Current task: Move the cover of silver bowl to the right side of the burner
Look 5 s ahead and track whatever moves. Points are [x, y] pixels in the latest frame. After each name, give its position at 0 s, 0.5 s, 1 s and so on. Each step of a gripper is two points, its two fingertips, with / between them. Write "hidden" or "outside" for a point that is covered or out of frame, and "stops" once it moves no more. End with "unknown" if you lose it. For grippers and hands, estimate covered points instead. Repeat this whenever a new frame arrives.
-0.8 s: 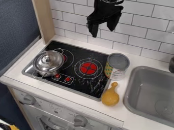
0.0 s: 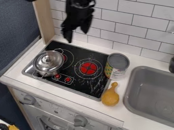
silver lid with knob: [48, 61] [48, 61] [48, 61] [48, 61] [48, 61] [45, 62] [48, 53] [63, 61] [77, 80] [78, 87] [80, 87]
black robot gripper: [70, 42]/[85, 33] [43, 49]/[57, 39] [37, 60]/[49, 50] [42, 62]/[52, 54] [46, 60]/[50, 56] [42, 61]/[46, 58] [46, 52]/[50, 49] [60, 60]/[65, 57] [74, 79]/[79, 76] [75, 87]/[80, 83] [75, 86]/[82, 81]

